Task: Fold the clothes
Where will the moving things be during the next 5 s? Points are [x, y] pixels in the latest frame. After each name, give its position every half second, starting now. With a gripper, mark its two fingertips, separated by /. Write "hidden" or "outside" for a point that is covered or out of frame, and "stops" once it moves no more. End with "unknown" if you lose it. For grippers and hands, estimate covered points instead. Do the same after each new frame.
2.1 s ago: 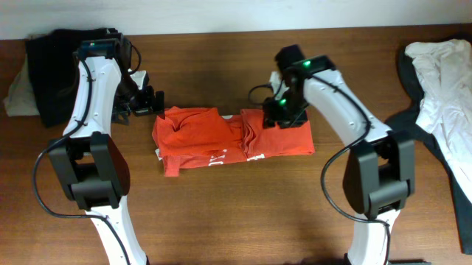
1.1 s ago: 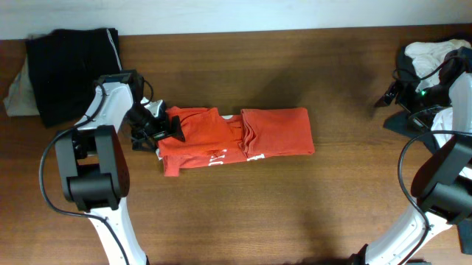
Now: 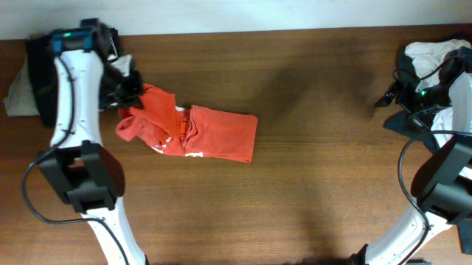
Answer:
red printed t-shirt: [190, 128] [214, 135] [223, 137] [226, 133] stops
robot's left gripper: [144, 107]/[145, 107] [214, 120]/[214, 121] [236, 129]/[245, 131] [217, 101]/[246, 107] [236, 123]/[260, 128] [238, 129]/[264, 134] [241, 121]/[266, 125] [256, 110]/[263, 111] [270, 95]/[299, 102] [235, 115]/[262, 123] [253, 153]/[267, 158]

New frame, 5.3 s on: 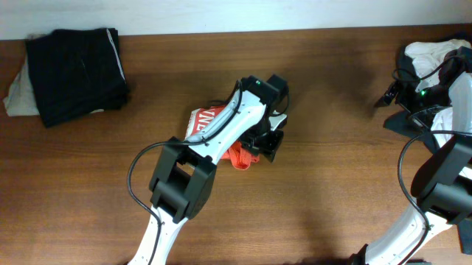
red printed t-shirt: [227, 135] [227, 135] [227, 134] [229, 133] [230, 133] [230, 133] [247, 135] [223, 117] [165, 69] [122, 45] [102, 43]
robot's left gripper: [259, 155]/[272, 160] [239, 153]/[256, 161] [248, 154]/[248, 154] [247, 148]/[271, 159] [179, 91]/[213, 91] [184, 130]/[209, 124] [213, 136]/[226, 134] [196, 119]/[197, 119] [138, 64]/[140, 64] [98, 53]/[100, 52] [77, 58]/[79, 58]

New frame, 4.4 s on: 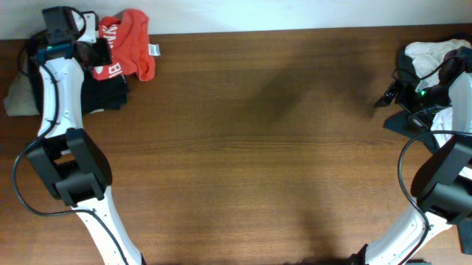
red printed t-shirt: [125, 46] [106, 43] [87, 41] [76, 43] [78, 54] [71, 60] [71, 61] [74, 60] [75, 62] [76, 61] [72, 63]
robot's left gripper: [103, 52]/[105, 51] [82, 57]/[84, 56] [58, 61]/[60, 60] [44, 43]/[47, 43] [45, 63]/[48, 62] [42, 76]/[48, 73] [33, 64]/[49, 58] [91, 67]/[95, 66] [69, 39]/[69, 39] [62, 68]/[62, 68] [27, 58]/[27, 58]

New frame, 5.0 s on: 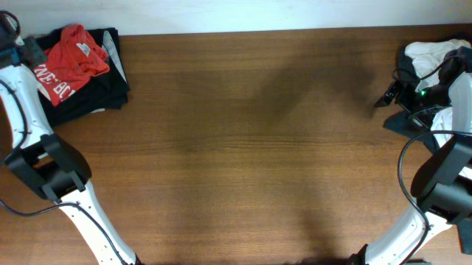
robot's left gripper: [27, 58]/[27, 58] [66, 97]/[66, 97] [41, 69]/[41, 69] [11, 45]/[22, 38] [15, 54]/[47, 31] stops
robot's right gripper: [375, 106]/[401, 127] [375, 106]/[400, 127] [375, 106]/[401, 127] [375, 106]/[401, 127] [373, 105]/[399, 126] [325, 83]/[361, 88] [338, 129]/[379, 128] [330, 158]/[368, 153] [329, 157]/[366, 151] [324, 162]/[359, 158] [324, 162]/[359, 158]

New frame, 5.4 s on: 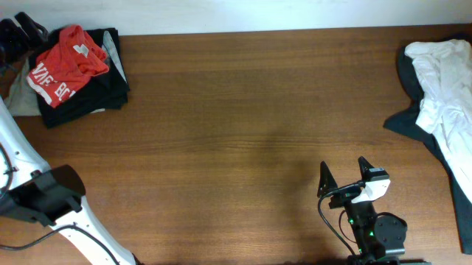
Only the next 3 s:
robot's left gripper: [16, 55]/[47, 32] [134, 140]/[171, 132] [131, 171]/[168, 170] [119, 164]/[158, 163] [114, 171]/[152, 166] stops

